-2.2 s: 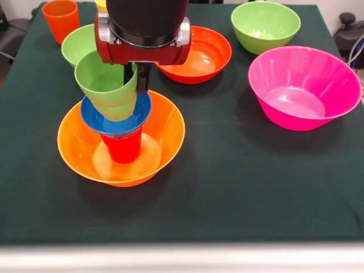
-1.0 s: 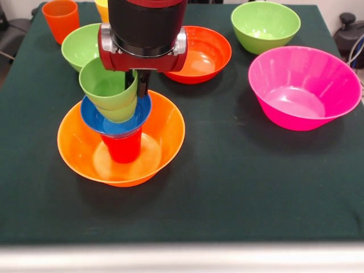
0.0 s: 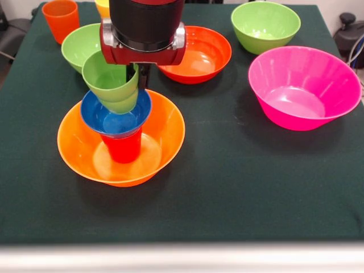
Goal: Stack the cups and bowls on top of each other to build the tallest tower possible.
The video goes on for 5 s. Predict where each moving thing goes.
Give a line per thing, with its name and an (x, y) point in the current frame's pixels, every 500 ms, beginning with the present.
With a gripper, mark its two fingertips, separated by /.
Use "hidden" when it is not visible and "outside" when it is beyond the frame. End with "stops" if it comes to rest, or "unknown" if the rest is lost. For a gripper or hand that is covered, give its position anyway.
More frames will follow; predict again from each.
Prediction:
green cup: (110, 81) (109, 86) (109, 88) (109, 89) (111, 96) (113, 106) stops
gripper: (140, 90)/(140, 90) (137, 96)/(137, 96) (138, 98)/(138, 98) (138, 98)/(138, 98) (138, 98)/(137, 98) (151, 98)/(124, 98) (151, 98)/(124, 98) (147, 89)/(120, 89) (143, 64)/(112, 62) (171, 65)/(140, 64) (230, 67)/(199, 66)

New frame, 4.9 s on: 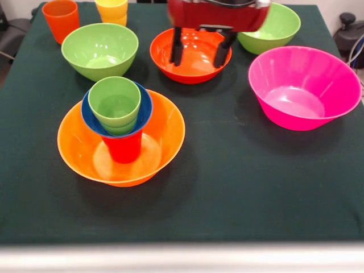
gripper: (222, 67)/(191, 66) (246, 67)/(215, 64) (234, 60)/(204, 57) (219, 63)/(191, 60) (210, 65)/(184, 61) (209, 59)/(183, 56) (207, 50)/(181, 46) (192, 47)/(166, 43) (159, 42)/(133, 36) (151, 40)/(126, 34) (154, 39)/(129, 33)

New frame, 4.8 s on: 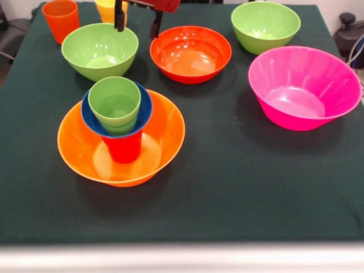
gripper: (152, 40)/(127, 34) (161, 38)/(136, 32) (188, 40)/(163, 36) (219, 62)/(193, 58) (241, 89)/(215, 85) (254, 101)/(229, 98) (267, 100)/(241, 97) (285, 91)/(255, 88) (277, 87)/(248, 86) (268, 90)/(240, 89) (280, 90)/(252, 90)

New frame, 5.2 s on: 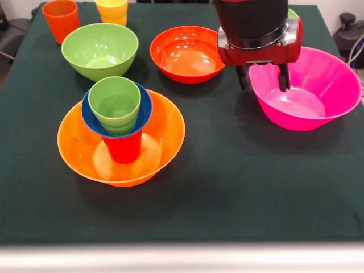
large pink bowl: (304, 88) (304, 88) (304, 88) (302, 85) (298, 79) (295, 78) stops
gripper: (283, 91)/(256, 92) (282, 96)/(256, 96) (270, 102)/(246, 102) (273, 114)/(249, 114) (279, 127)/(255, 128) (281, 126)/(257, 127) (287, 98)/(262, 100) (294, 89)/(267, 92) (284, 90)/(258, 93) (260, 70)/(236, 72) (263, 45)/(240, 49)

